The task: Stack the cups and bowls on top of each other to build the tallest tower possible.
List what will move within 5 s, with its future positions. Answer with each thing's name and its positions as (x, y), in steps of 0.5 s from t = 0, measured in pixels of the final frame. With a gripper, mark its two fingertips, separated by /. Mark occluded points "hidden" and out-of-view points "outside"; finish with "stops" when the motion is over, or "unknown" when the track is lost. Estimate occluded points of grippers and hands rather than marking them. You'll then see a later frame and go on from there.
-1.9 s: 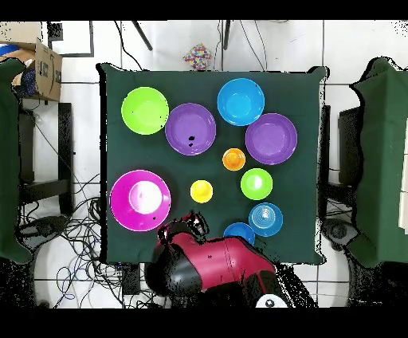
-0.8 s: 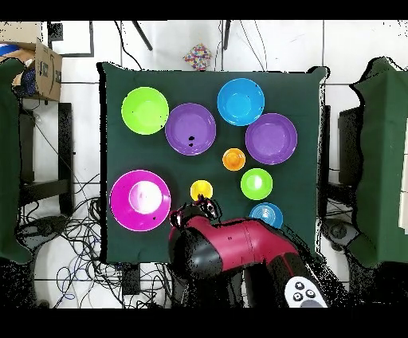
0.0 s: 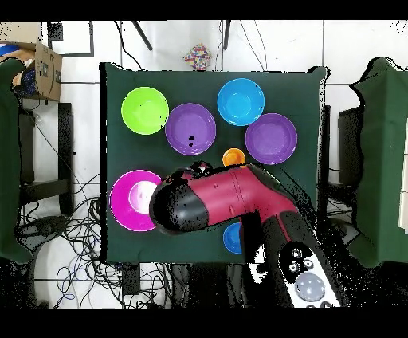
gripper: (185, 170)/(198, 163) (189, 139)/(203, 133) (199, 117)/(214, 112) (206, 104)/(221, 100) (210, 93)/(225, 89) (215, 93)/(229, 88) (224, 97)/(238, 93) (225, 103)/(239, 98) (224, 106)/(237, 102) (221, 114)/(234, 109) (218, 115)/(232, 110)

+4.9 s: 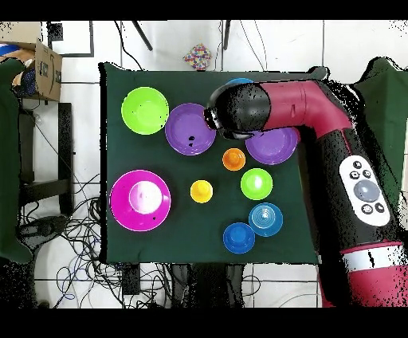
gripper: (219, 115)/(233, 110) (218, 116)/(231, 111) (220, 118)/(232, 113) (222, 127)/(235, 122) (217, 132)/(230, 127) (212, 135)/(224, 130) (213, 138)/(225, 133) (220, 140)/(232, 134) (223, 142)/(234, 137) (221, 150)/(232, 144) (221, 155)/(232, 149)

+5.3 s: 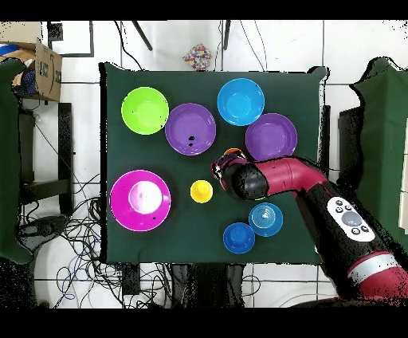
small orange cup: (233, 159) (232, 160) (227, 162) (232, 157) (228, 154) (227, 148) (231, 143) (222, 145) (211, 155) (205, 164) (209, 168)
gripper: (218, 160)/(228, 155) (212, 166)/(222, 161) (212, 169)/(222, 164) (221, 160)/(221, 160) (217, 158)/(217, 158) (216, 152)/(216, 152) (222, 146)/(222, 146) (215, 146)/(215, 146) (202, 157)/(202, 157) (197, 166)/(197, 166) (201, 168)/(201, 168)

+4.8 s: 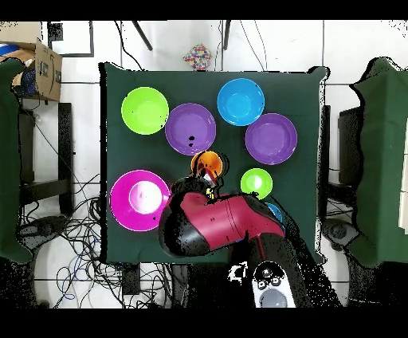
small orange cup: (207, 166) (213, 170) (214, 177) (215, 183) (213, 187) (213, 190) (209, 192) (203, 193) (197, 195) (198, 198) (200, 200)
gripper: (199, 167)/(199, 167) (205, 171)/(205, 171) (207, 177)/(207, 177) (205, 183)/(205, 183) (203, 189)/(203, 189) (205, 191)/(205, 191) (201, 193)/(201, 193) (195, 195)/(195, 195) (188, 196)/(188, 196) (190, 199)/(190, 199) (192, 202)/(192, 202)

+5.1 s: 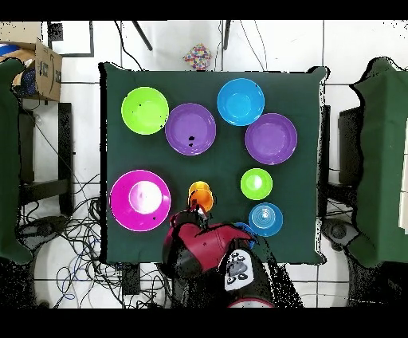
small orange cup: (200, 201) (201, 200) (201, 197) (200, 198) (199, 197) (199, 194) (198, 191) (198, 187) (196, 185) (197, 185) (200, 186)
small yellow cup: (200, 192) (199, 192) (199, 192) (198, 193) (199, 193) (200, 191) (199, 190) (198, 185) (197, 184) (197, 184) (200, 184)
gripper: (192, 202)/(192, 202) (193, 201)/(193, 201) (192, 199)/(192, 199) (191, 201)/(191, 201) (191, 200)/(191, 200) (191, 197)/(191, 197) (190, 193)/(190, 193) (190, 188)/(190, 188) (189, 189)/(189, 189) (189, 188)/(189, 188) (192, 188)/(192, 188)

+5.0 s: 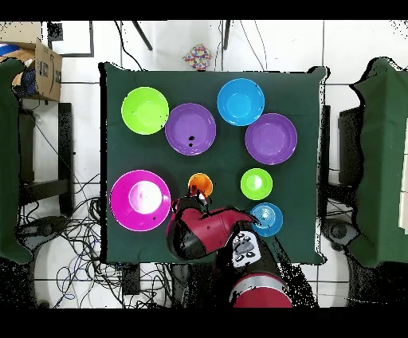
gripper: (193, 188)/(193, 188) (196, 187)/(196, 187) (196, 187)/(196, 187) (197, 188)/(197, 188) (198, 189)/(202, 187) (197, 190)/(207, 185) (196, 190)/(206, 184) stops

